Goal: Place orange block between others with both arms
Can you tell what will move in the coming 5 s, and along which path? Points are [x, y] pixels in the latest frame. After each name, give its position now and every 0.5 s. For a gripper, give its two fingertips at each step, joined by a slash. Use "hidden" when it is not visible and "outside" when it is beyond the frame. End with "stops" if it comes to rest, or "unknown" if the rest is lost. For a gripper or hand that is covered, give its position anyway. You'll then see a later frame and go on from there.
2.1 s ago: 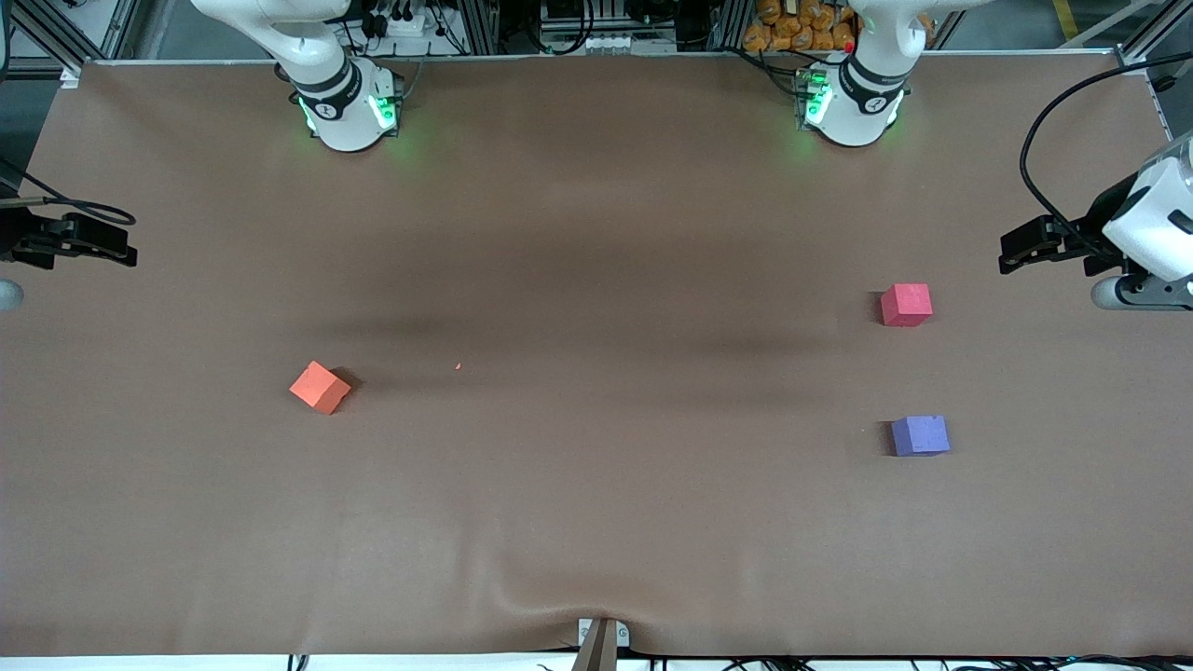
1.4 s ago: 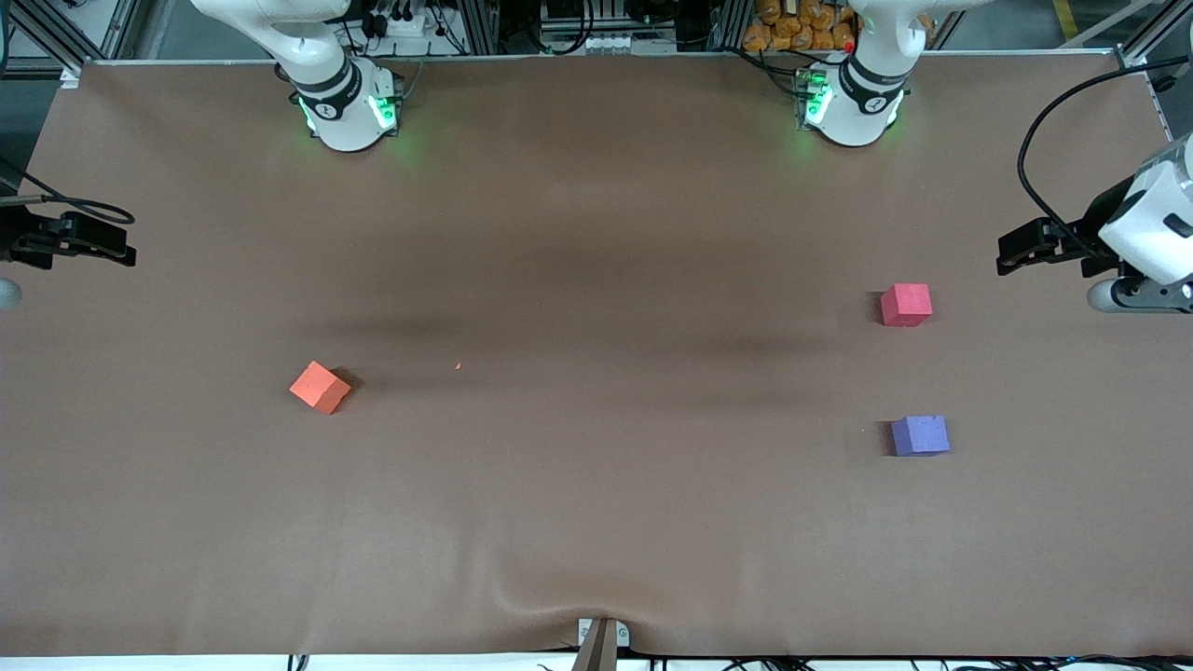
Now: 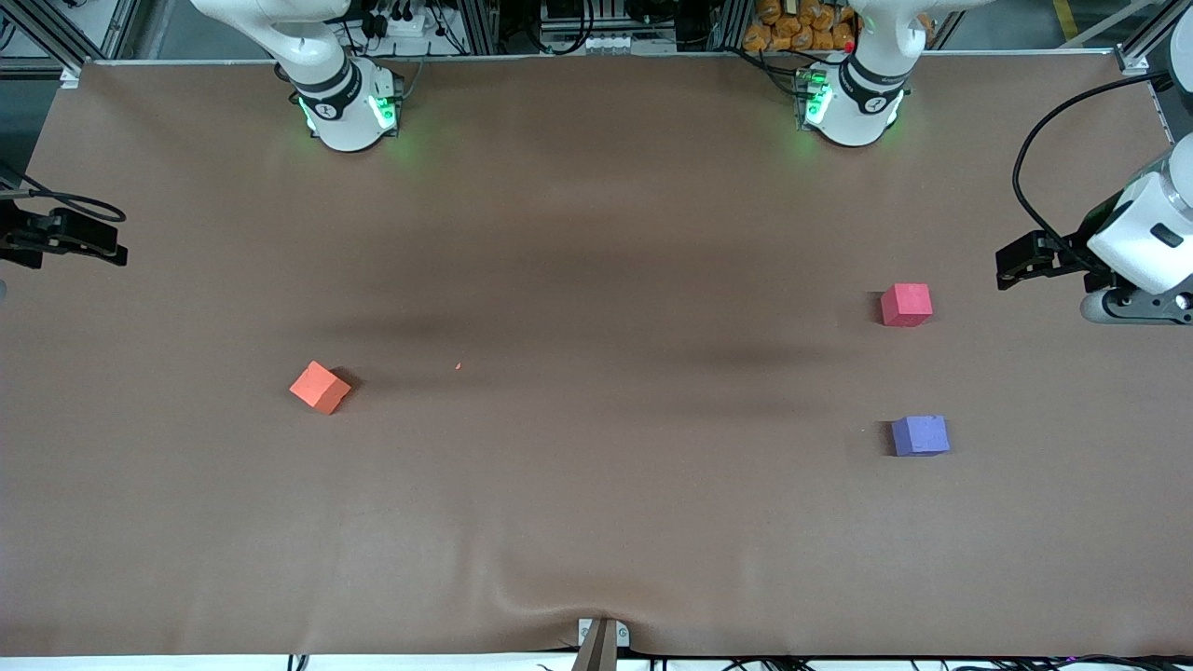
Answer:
robot's left gripper: [1003, 283]/[1082, 285] [1001, 284]/[1081, 286] [977, 280]/[1056, 286] [997, 283]/[1076, 285] [1010, 268]/[1092, 270] [1015, 268]/[1097, 269] [1006, 275]/[1085, 277] [1001, 278]/[1080, 280] [1000, 281]/[1078, 282] [1013, 289]/[1095, 290] [978, 303]/[1063, 309]
robot's right gripper: [44, 261]/[123, 258] [45, 261]/[123, 258] [51, 259]/[128, 255] [108, 252]/[176, 244] [187, 310]/[244, 304] [250, 351]/[301, 345] [275, 387]/[322, 375] [297, 399]/[338, 374] [296, 402]/[334, 372] [304, 396]/[340, 365] [309, 401]/[335, 380]

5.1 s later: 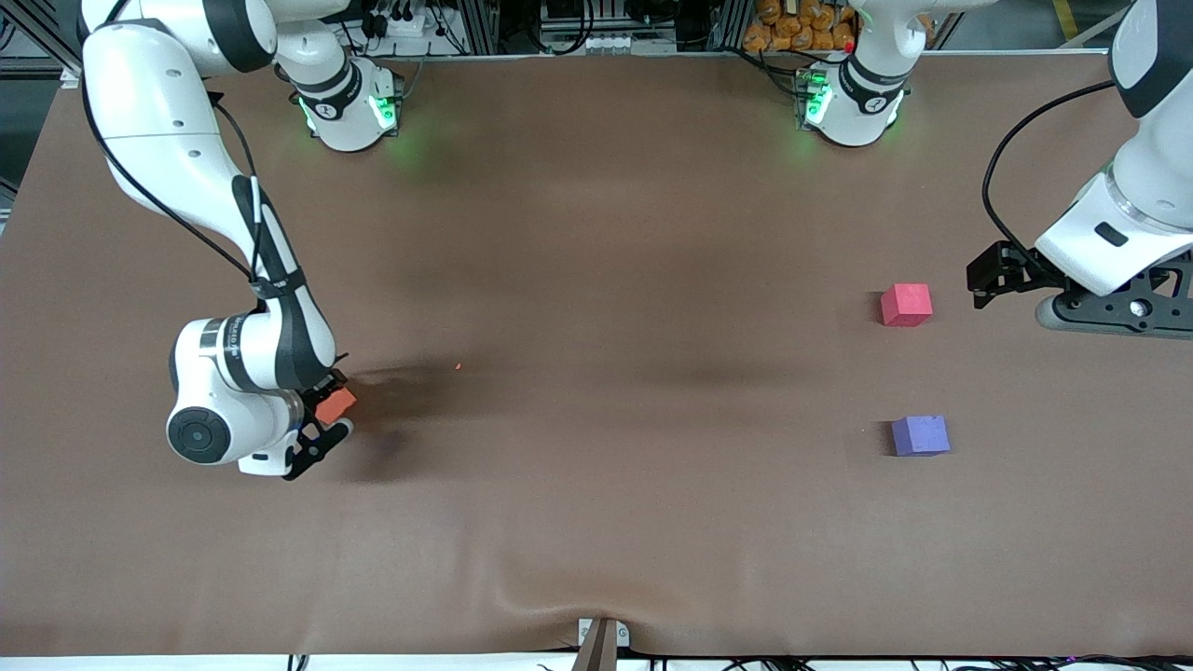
orange block: [330, 401] [446, 384] [558, 358] [590, 346] [603, 341] [608, 339] [608, 339] [608, 339] [608, 339] [652, 343] [734, 351]
robot's left gripper: [980, 302]/[1065, 309] [966, 304]/[1050, 312] [942, 310]/[1020, 320] [911, 313]/[984, 320] [895, 324]/[964, 331] [765, 355]/[825, 356] [641, 357]/[696, 359] [574, 331]/[623, 335] [580, 333]/[628, 340] [594, 338]/[628, 343] [643, 370]/[676, 369]
robot's right gripper: [313, 405]/[338, 384] [430, 388]/[455, 376] [548, 357]/[577, 352] [582, 342]/[611, 340] [583, 334]/[620, 330] [561, 350]/[608, 346] [426, 334]/[478, 333] [241, 298]/[305, 295] [134, 296]/[203, 291] [94, 293]/[163, 288] [84, 294]/[157, 289]

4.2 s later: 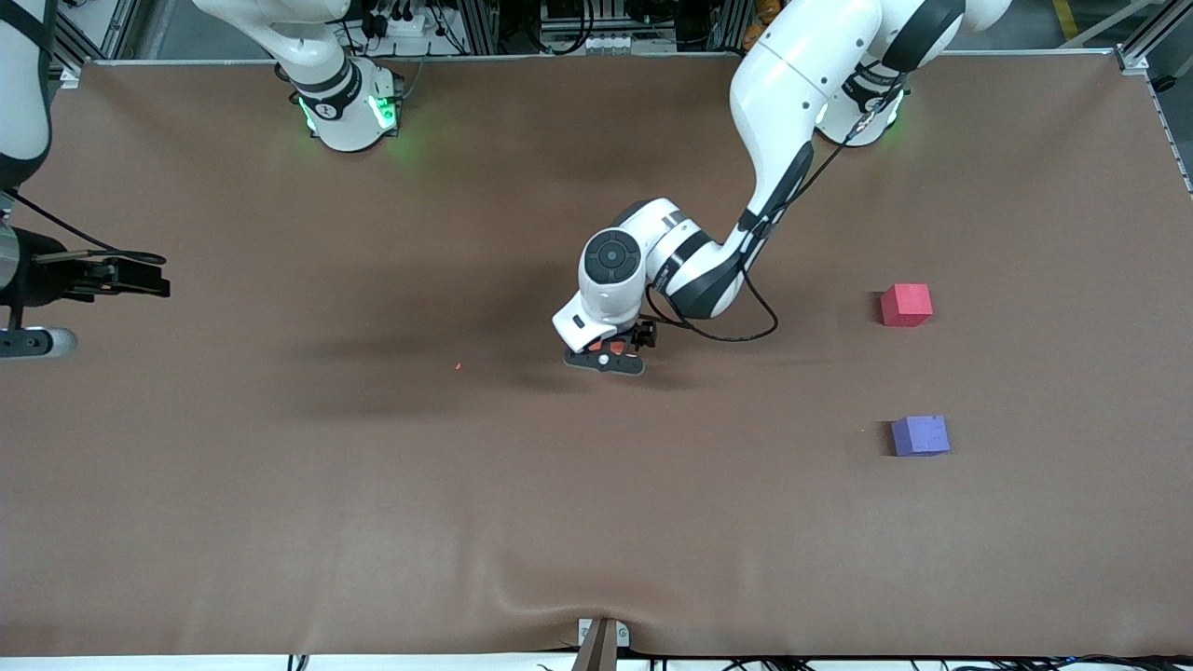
orange block: [608, 339] [690, 347] [771, 355] [853, 363] [877, 367] [897, 370] [913, 373] stops
robot's left gripper: [585, 335]/[633, 342] [598, 345]/[628, 347] [722, 384]/[756, 382] [841, 365]/[874, 362] [884, 360]/[916, 356] [896, 366]/[927, 364] [900, 375]/[931, 373] [896, 376]/[934, 374] [907, 385]/[959, 381] [962, 352]/[1030, 348] [978, 280]/[1054, 279]
robot's right gripper: [97, 294]/[167, 289] [91, 293]/[162, 288] [75, 293]/[150, 288] [78, 292]/[153, 286] [101, 276]/[170, 274] [80, 275]/[152, 273] stops

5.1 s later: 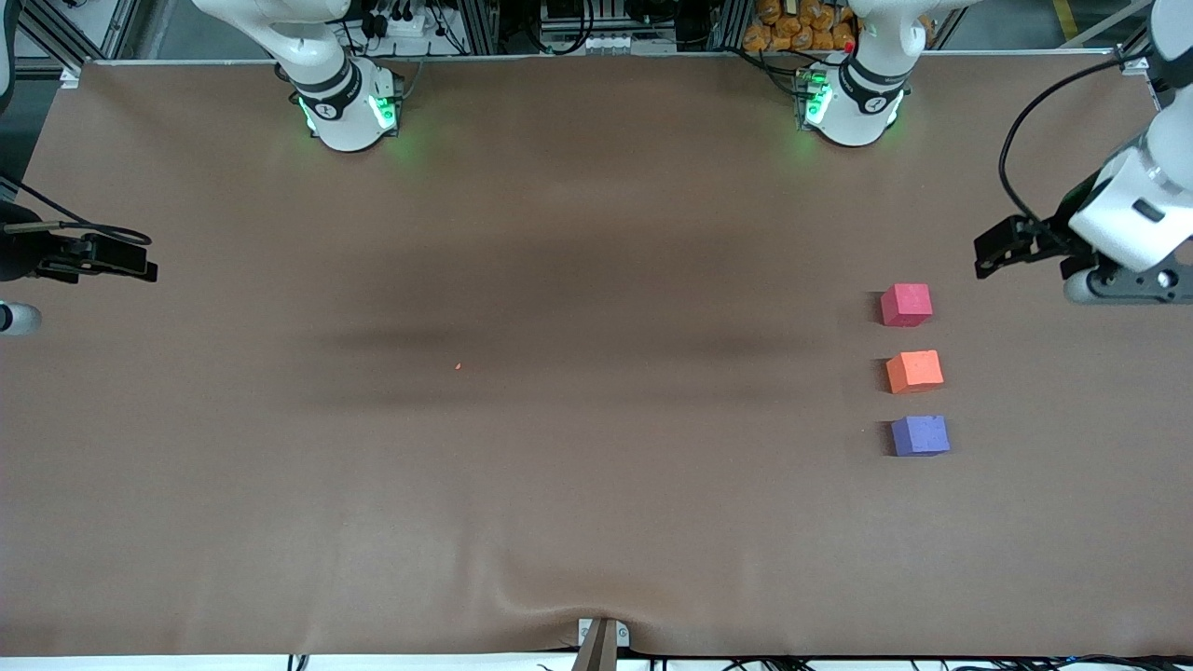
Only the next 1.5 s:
robot's left gripper: [982, 272]/[1059, 272] [984, 247]/[1066, 248] [999, 224]/[1081, 224] [985, 219]/[1067, 222]

